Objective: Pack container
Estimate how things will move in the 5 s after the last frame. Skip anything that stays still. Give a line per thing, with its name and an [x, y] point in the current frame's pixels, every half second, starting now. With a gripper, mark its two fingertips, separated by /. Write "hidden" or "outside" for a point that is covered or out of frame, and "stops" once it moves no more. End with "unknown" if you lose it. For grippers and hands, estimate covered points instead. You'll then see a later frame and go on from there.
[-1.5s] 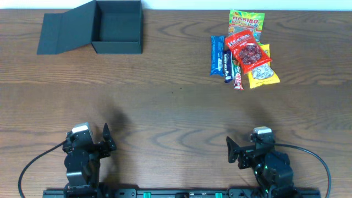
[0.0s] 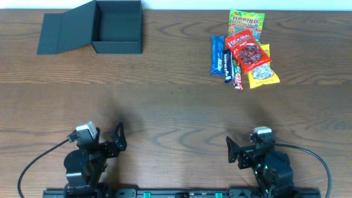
dark box with hinged lid: [92, 29] [92, 29] [92, 29] [92, 29] [92, 29] [98, 27] [123, 48] [153, 55] [159, 56] stops
left gripper: [121, 123]/[99, 128] [126, 96]/[106, 98] [131, 70]/[113, 69] [146, 34]/[137, 21] [143, 33]/[141, 23] [142, 36]/[142, 29] [164, 62]/[166, 56] [180, 84]/[185, 81] [176, 76]/[172, 73] [166, 62]/[150, 65] [162, 70]/[145, 75]

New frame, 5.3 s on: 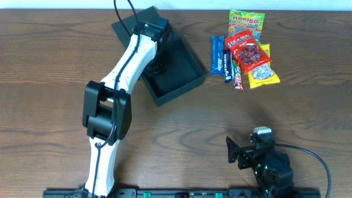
dark box with hinged lid: [159, 56] [159, 56] [162, 59] [165, 63] [167, 64] stops
left gripper: [158, 71]/[144, 77] [150, 79]/[144, 81] [144, 81]/[140, 82] [143, 82]/[138, 82] [159, 79]/[140, 78] [155, 84]/[148, 77] [147, 92]/[147, 77] [131, 88]/[129, 76] [124, 82]/[123, 77] [137, 83]/[136, 80] [141, 89]/[140, 86]
right gripper: [228, 137]/[252, 136] [228, 137]/[252, 136] [228, 137]/[252, 136] [228, 137]/[252, 136] [228, 137]/[252, 136] [226, 136]/[251, 134] [220, 133]/[241, 131] [214, 109]/[225, 106] [204, 78]/[207, 74] [200, 75]/[201, 72] [198, 86]/[199, 83]

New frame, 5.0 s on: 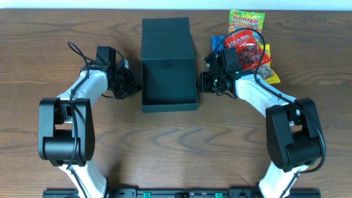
dark box with hinged lid: [168, 65] [167, 71] stops
bright blue snack packet: [217, 56] [217, 56] [217, 56] [217, 56] [217, 56] [217, 56] [217, 56] [217, 56] [217, 56] [214, 53] [208, 49]
left gripper: [141, 89]/[140, 86] [140, 98]/[139, 95] [138, 97]/[137, 94] [130, 81]/[128, 74] [128, 76]/[126, 69] [128, 77]/[126, 69] [128, 78]/[127, 69] [129, 78]/[127, 69] [129, 78]/[127, 70] [128, 81]/[127, 70] [127, 85]/[125, 72]
right gripper: [198, 86]/[199, 83] [196, 92]/[197, 89] [197, 91]/[197, 87] [233, 68]/[236, 58] [247, 42]/[251, 31] [250, 22]/[255, 10] [245, 25]/[249, 13] [232, 33]/[239, 25] [216, 46]/[228, 43] [206, 48]/[219, 46] [201, 43]/[212, 41]

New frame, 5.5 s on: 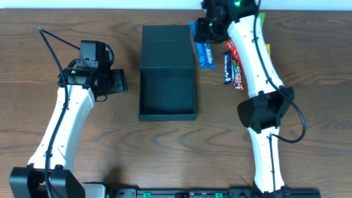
bright blue snack packet: [202, 45] [175, 72] [153, 94] [149, 93] stops
left gripper: [126, 89]/[124, 73] [114, 91]/[108, 72] [104, 93]/[97, 72] [106, 95]/[100, 74] [106, 95]/[100, 75] [106, 95]/[101, 75] [106, 95]/[101, 75] [106, 95]/[101, 75] [106, 96]/[101, 77] [107, 98]/[104, 82] [123, 100]/[122, 95]
right gripper: [196, 38]/[206, 36] [168, 64]/[179, 63] [146, 85]/[157, 85] [142, 84]/[154, 86] [139, 83]/[156, 86] [143, 83]/[159, 85] [141, 96]/[153, 94] [140, 77]/[152, 76] [143, 79]/[153, 79] [149, 81]/[156, 80] [158, 88]/[163, 87]

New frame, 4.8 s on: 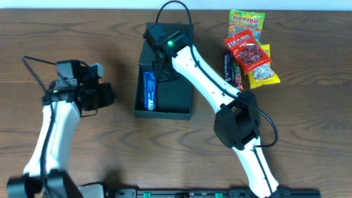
red Hacks candy bag: [247, 51] [247, 51] [247, 51] [247, 51] [247, 51] [247, 51] [247, 55] [246, 63] [245, 68] stops
yellow candy bag: [261, 67] [261, 67] [261, 67] [261, 67] [261, 67] [261, 67] [262, 68] [265, 71] [268, 72] stops
red and green chocolate bar: [237, 75] [237, 75] [237, 75] [237, 75] [237, 75] [237, 75] [237, 77] [236, 85] [235, 90] stops
left gripper: [114, 100]/[112, 91] [129, 101]/[128, 98] [133, 102]/[133, 100] [128, 95]/[127, 90] [123, 88]/[121, 80] [131, 74]/[128, 62] [137, 65]/[134, 50] stops
right gripper: [157, 79]/[162, 79] [154, 95]/[159, 94] [145, 101]/[149, 101] [195, 62]/[199, 58] [246, 23]/[249, 15] [253, 25]/[255, 18] [248, 39]/[251, 35] [242, 47]/[246, 48] [246, 40]/[253, 45] [255, 30]/[268, 39] [248, 34]/[257, 42]

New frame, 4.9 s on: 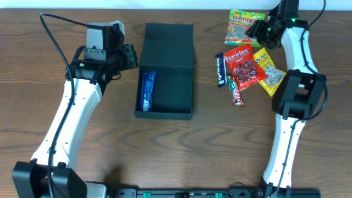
green Haribo bag: [244, 28] [247, 28] [253, 13] [242, 13] [217, 35] [190, 65] [173, 89] [177, 91] [177, 92] [174, 92] [173, 92]
left gripper: [137, 65]/[134, 50] [137, 66]/[134, 51] [131, 66]/[128, 50] [124, 69]/[121, 52] [121, 72]/[118, 54] [120, 74]/[118, 55] stops
right gripper: [247, 34]/[257, 42] [250, 37]/[254, 41] [259, 17]/[261, 19] [252, 11]/[255, 14] [228, 34]/[230, 36] [198, 71]/[200, 69] [173, 94]/[174, 85] [169, 94]/[171, 81] [173, 102]/[172, 95] [168, 94]/[171, 91] [167, 91]/[171, 90]

